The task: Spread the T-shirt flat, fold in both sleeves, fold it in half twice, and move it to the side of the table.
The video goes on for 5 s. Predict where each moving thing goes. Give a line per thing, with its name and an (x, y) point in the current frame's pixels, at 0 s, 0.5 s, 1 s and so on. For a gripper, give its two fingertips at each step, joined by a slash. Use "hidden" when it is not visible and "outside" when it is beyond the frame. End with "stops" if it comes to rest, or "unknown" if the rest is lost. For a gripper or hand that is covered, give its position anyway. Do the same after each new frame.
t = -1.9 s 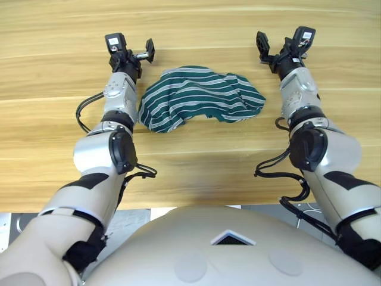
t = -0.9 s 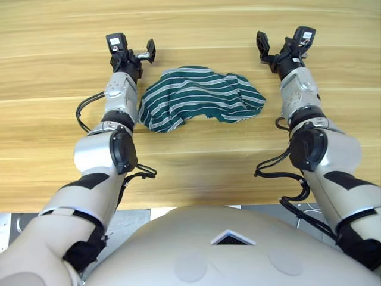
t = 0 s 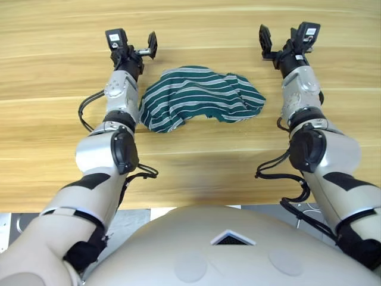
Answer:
green striped T-shirt: (199, 97) (198, 97) (197, 97) (197, 98) (197, 98) (198, 98) (200, 98) (203, 96) (203, 98) (200, 107) (200, 107)
left gripper: (117, 33)/(154, 31) (125, 52)/(150, 66) (133, 70)/(147, 102) (137, 82)/(146, 119) (141, 89)/(149, 126) (156, 93)/(160, 136) (160, 86)/(161, 125) (154, 77)/(157, 114) (136, 76)/(144, 114) (137, 94)/(142, 133) (147, 110)/(149, 142)
right gripper: (293, 28)/(262, 24) (273, 46)/(247, 62) (253, 64)/(232, 99) (246, 77)/(230, 117) (248, 85)/(238, 119) (251, 83)/(240, 117) (253, 82)/(243, 116) (264, 76)/(253, 111) (276, 73)/(263, 109) (271, 84)/(255, 123) (265, 100)/(254, 132)

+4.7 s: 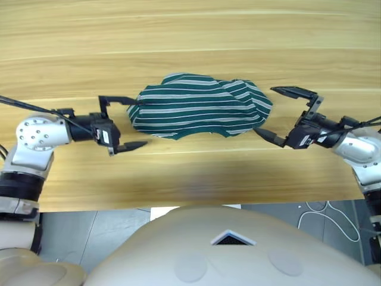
green striped T-shirt: (200, 107) (200, 107) (200, 107) (200, 107) (202, 107) (210, 121) (217, 152) (237, 30) (323, 29) (294, 70) (266, 110)
left gripper: (144, 103)/(148, 142) (149, 115)/(149, 142) (152, 127)/(150, 139) (153, 131)/(152, 135) (148, 123)/(147, 125) (115, 97)/(115, 100) (86, 147)/(85, 150) outside (118, 21)/(119, 23) (145, 72)/(145, 75) (171, 124)/(171, 127)
right gripper: (270, 88)/(253, 128) (262, 107)/(254, 134) (253, 121)/(249, 133) (250, 127)/(247, 131) (260, 122)/(259, 124) (304, 94)/(303, 97) outside outside (330, 13)/(327, 15) (296, 76)/(295, 79) (263, 139)/(262, 142)

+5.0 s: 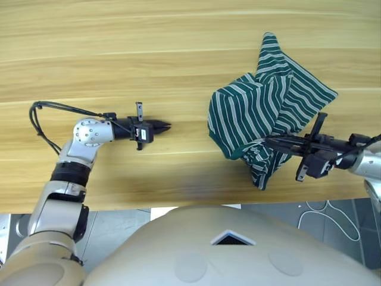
green striped T-shirt: (266, 110) (266, 110) (266, 111) (265, 111) (265, 111) (265, 111) (247, 69) (220, 127) (220, 124) (219, 109) (218, 94)
left gripper: (171, 124)/(171, 127) (202, 115)/(198, 128) (213, 99)/(201, 117) (217, 104)/(208, 117) (214, 105)/(212, 108) (214, 103)/(213, 106) (144, 7)/(144, 10) (104, 123)/(102, 129) (133, 69)/(133, 71) (142, 90)/(141, 92) (150, 110)/(150, 112)
right gripper: (263, 139)/(262, 142) (263, 139)/(262, 142) (258, 145)/(258, 149) (255, 151)/(255, 154) (255, 151)/(255, 154) (255, 150)/(255, 153) (324, 60)/(322, 64) outside (306, 75)/(306, 79) (294, 97)/(295, 100) (283, 118)/(283, 122)

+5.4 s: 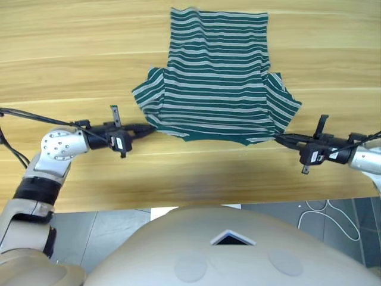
green striped T-shirt: (217, 82) (215, 92) (214, 98) (214, 98) (214, 98) (214, 98) (213, 98) (213, 97) (215, 96) stops
left gripper: (157, 127)/(156, 129) (151, 134)/(151, 144) (145, 133)/(146, 148) (141, 120)/(142, 137) (137, 106)/(137, 126) (138, 113)/(137, 120) (137, 115)/(136, 118) (138, 108)/(137, 111) (150, 99)/(149, 103) (173, 103)/(171, 107) (184, 116)/(183, 119)
right gripper: (273, 136)/(274, 139) (271, 148)/(270, 154) (272, 148)/(268, 160) (279, 128)/(270, 151) (286, 108)/(272, 142) (283, 106)/(270, 142) (283, 107)/(268, 143) (281, 108)/(266, 144) (277, 110)/(262, 146) (272, 111)/(258, 147) (272, 110)/(258, 146)

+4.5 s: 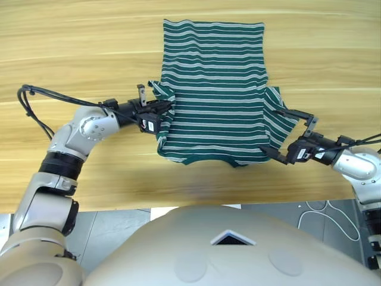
left gripper: (173, 103)/(171, 107) (184, 116)/(183, 119) (183, 107)/(182, 115) (185, 96)/(186, 112) (186, 82)/(188, 103) (184, 73)/(187, 96) (184, 69)/(187, 93) (183, 65)/(187, 90) (185, 65)/(189, 89) (187, 64)/(191, 88) (188, 67)/(192, 92)
right gripper: (272, 111)/(258, 147) (272, 110)/(258, 146) (286, 97)/(266, 134) (309, 100)/(291, 134) (309, 105)/(298, 130) (298, 104)/(291, 121) (291, 103)/(287, 113) (285, 102)/(284, 105) (261, 108)/(260, 111) (238, 113)/(237, 116) (233, 119)/(233, 122)

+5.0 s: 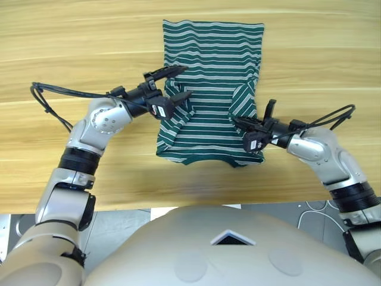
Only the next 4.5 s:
left gripper: (188, 67)/(192, 92) (189, 68)/(193, 93) (178, 87)/(180, 113) (167, 105)/(167, 133) (159, 122)/(157, 149) (160, 129)/(158, 150) (161, 136)/(159, 151) (164, 135)/(161, 153) (168, 132)/(163, 156) (168, 147)/(166, 156)
right gripper: (233, 119)/(233, 122) (235, 118)/(233, 126) (242, 125)/(242, 139) (250, 132)/(251, 151) (257, 139)/(259, 161) (258, 144)/(260, 158) (260, 150)/(261, 155) stops

